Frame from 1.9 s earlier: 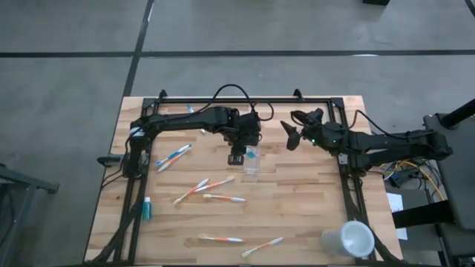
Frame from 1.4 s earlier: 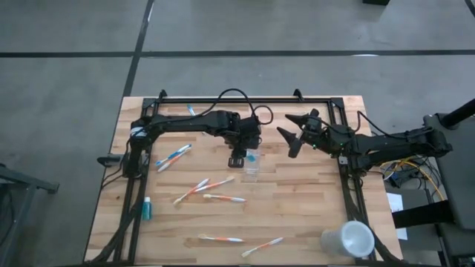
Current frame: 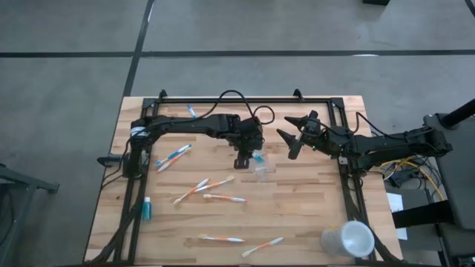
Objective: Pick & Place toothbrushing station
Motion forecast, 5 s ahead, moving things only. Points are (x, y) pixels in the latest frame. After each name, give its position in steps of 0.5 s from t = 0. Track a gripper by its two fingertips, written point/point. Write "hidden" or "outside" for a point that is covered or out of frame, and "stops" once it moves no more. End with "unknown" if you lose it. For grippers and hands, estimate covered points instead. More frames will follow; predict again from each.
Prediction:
robot's left gripper: (253, 151)/(252, 157) (253, 154)/(252, 159) (259, 145)/(258, 151) (268, 124)/(267, 130) (259, 112)/(259, 118) (256, 113)/(256, 119) (234, 124)/(235, 129) (218, 135)/(218, 140) (213, 131)/(214, 136) stops
robot's right gripper: (277, 129)/(284, 118) (277, 129)/(284, 118) (277, 129)/(284, 118) (277, 129)/(284, 118) (276, 137)/(281, 124) (275, 142)/(279, 129) (275, 142)/(279, 129) (275, 142)/(279, 129) (276, 162)/(275, 147) (294, 198)/(286, 185) (292, 214)/(284, 202)

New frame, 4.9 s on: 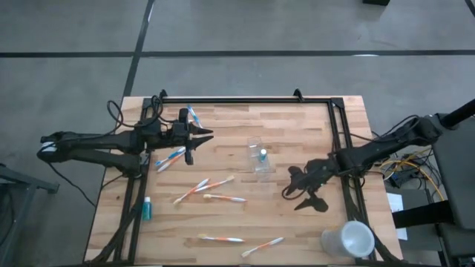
robot's right gripper: (295, 210)/(286, 197) (287, 226)/(279, 214) (289, 237)/(280, 225) (285, 243)/(276, 230) (287, 246)/(279, 234) (287, 246)/(279, 234) (287, 247)/(279, 235) (286, 246)/(279, 234) (284, 238)/(279, 230) stops

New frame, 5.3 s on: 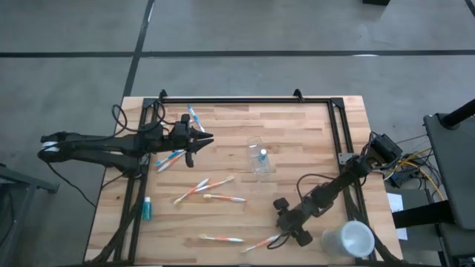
robot's right gripper: (281, 236)/(276, 227) (270, 218)/(267, 209) (274, 227)/(270, 221) (271, 227)/(268, 221) (269, 224)/(267, 219) (271, 223)/(268, 218) (263, 220)/(261, 215) (273, 199)/(272, 195) (277, 200)/(276, 196) (267, 207)/(266, 204) (267, 220)/(266, 216)

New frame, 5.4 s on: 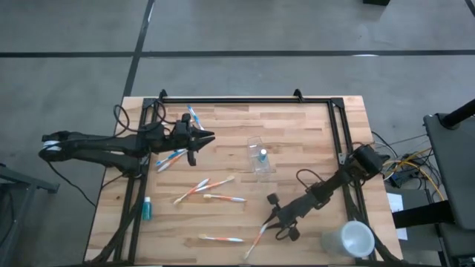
orange and white toothbrush: (258, 239) (255, 239) (253, 237) (251, 233) (251, 232) (249, 213) (250, 189) (261, 149) (262, 136) stops
robot's left gripper: (214, 133)/(215, 137) (215, 134)/(216, 138) (215, 134)/(216, 138) (215, 134)/(216, 138) (215, 134)/(216, 138) (215, 134)/(216, 138) (215, 135)/(216, 138) (215, 122)/(214, 125) (246, 130)/(245, 133) (252, 128)/(251, 131) (251, 127)/(251, 131)
robot's right gripper: (265, 228)/(263, 225) (264, 229)/(262, 226) (263, 230)/(261, 226) (264, 228)/(262, 226) (263, 227)/(263, 227) (260, 219)/(260, 219) (265, 188)/(265, 187) (277, 152)/(277, 152) (274, 145)/(274, 144) (277, 141)/(277, 141) (277, 141)/(277, 141)

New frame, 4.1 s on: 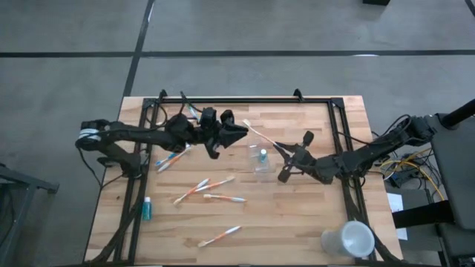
orange and white toothbrush: (261, 134) (262, 133) (263, 132) (263, 131) (263, 131) (265, 130) (270, 124) (267, 128) (265, 131) stops
robot's left gripper: (248, 129)/(247, 132) (252, 127)/(251, 130) (251, 129)/(250, 132) (247, 132)/(245, 136) (249, 128)/(248, 131) (250, 118)/(250, 121) (246, 108)/(247, 109) (248, 113)/(249, 114) stops
robot's right gripper: (275, 144)/(275, 144) (277, 141)/(277, 141) (277, 141)/(277, 141) (277, 141)/(277, 141) (276, 142)/(277, 141) (278, 140)/(278, 140) (283, 135)/(284, 134) (280, 137)/(281, 136) (277, 140)/(277, 140) stops

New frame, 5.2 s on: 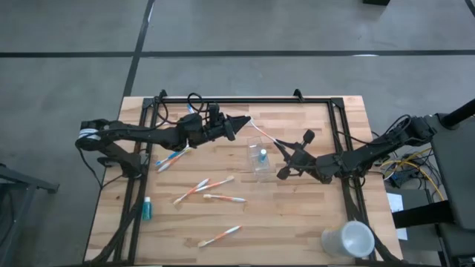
orange and white toothbrush: (263, 132) (263, 133) (262, 137) (260, 140) (256, 139) (252, 137) stops
robot's left gripper: (249, 116)/(250, 117) (249, 118)/(250, 118) (250, 121)/(251, 122) (253, 129)/(253, 131) (252, 131)/(253, 134) (249, 125)/(250, 128) (245, 130)/(246, 133) (246, 133)/(247, 135) (247, 131)/(248, 135) (249, 126)/(251, 132) (256, 116)/(258, 124)
robot's right gripper: (275, 143)/(275, 142) (275, 142)/(278, 138) (282, 132)/(288, 126) (296, 121)/(303, 117) (305, 116)/(312, 112) stops

